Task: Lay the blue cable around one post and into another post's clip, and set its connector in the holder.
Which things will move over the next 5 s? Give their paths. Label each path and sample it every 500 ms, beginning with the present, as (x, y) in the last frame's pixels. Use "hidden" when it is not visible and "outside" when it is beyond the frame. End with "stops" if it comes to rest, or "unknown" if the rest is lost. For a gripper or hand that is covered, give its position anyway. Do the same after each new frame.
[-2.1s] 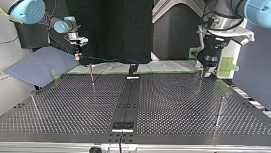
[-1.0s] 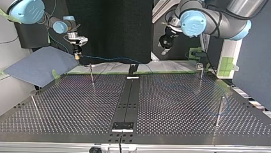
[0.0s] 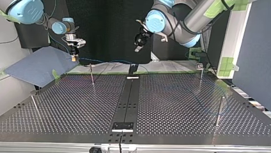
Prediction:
robot's left gripper: (137, 47) (127, 56) (133, 73) (133, 74) (135, 65) (133, 65) (138, 57) (139, 53) (138, 56) (136, 62) (136, 63)

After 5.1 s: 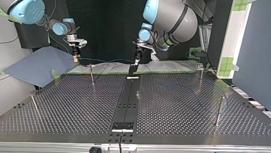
blue cable: (173, 85) (173, 85) (173, 85) (172, 84) (172, 84) (172, 84) (170, 83) (166, 82) (161, 81) (160, 81) (158, 82)
robot's left gripper: (136, 63) (136, 65) (134, 65) (134, 65) (134, 65) (134, 65) (131, 63) (123, 62) (117, 59) (114, 59) (112, 60)
robot's right gripper: (78, 59) (78, 59) (77, 59) (76, 60) (76, 60) (76, 60) (74, 59) (65, 61) (60, 62) (61, 61) (55, 61)

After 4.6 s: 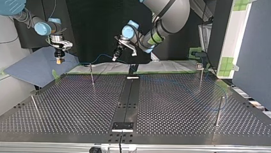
robot's left gripper: (114, 60) (113, 61) (114, 62) (114, 61) (117, 62) (119, 65) (121, 68) (120, 67) (120, 69) (121, 71) (121, 71)
robot's right gripper: (61, 61) (54, 62) (51, 63) (54, 63) (58, 63) (58, 64) (57, 64) (58, 63) (58, 63) (57, 65) (57, 66)

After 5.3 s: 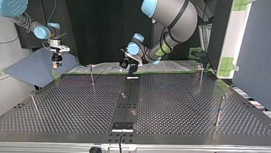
robot's left gripper: (120, 70) (117, 68) (112, 61) (107, 59) (103, 57) (103, 58) (103, 58) (103, 58) (106, 58) (108, 60) (110, 58)

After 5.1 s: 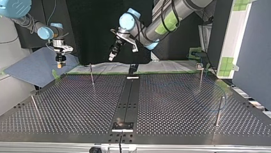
blue cable: (159, 84) (159, 84) (159, 84) (159, 84) (159, 84) (158, 84) (158, 84) (158, 84) (156, 83) (151, 83) (145, 81)
robot's left gripper: (111, 58) (114, 55) (119, 53) (130, 56) (144, 55) (148, 45) (150, 42) stops
robot's right gripper: (62, 66) (62, 66) (63, 66) (63, 66) (62, 66) (59, 69) (62, 73) (65, 77) (58, 81) (48, 84) (29, 82)

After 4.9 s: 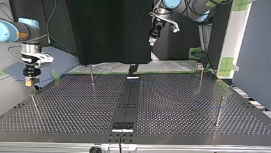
robot's right gripper: (33, 82) (32, 81) (29, 81) (33, 84) (34, 87) (34, 88) (33, 88) (35, 89) stops

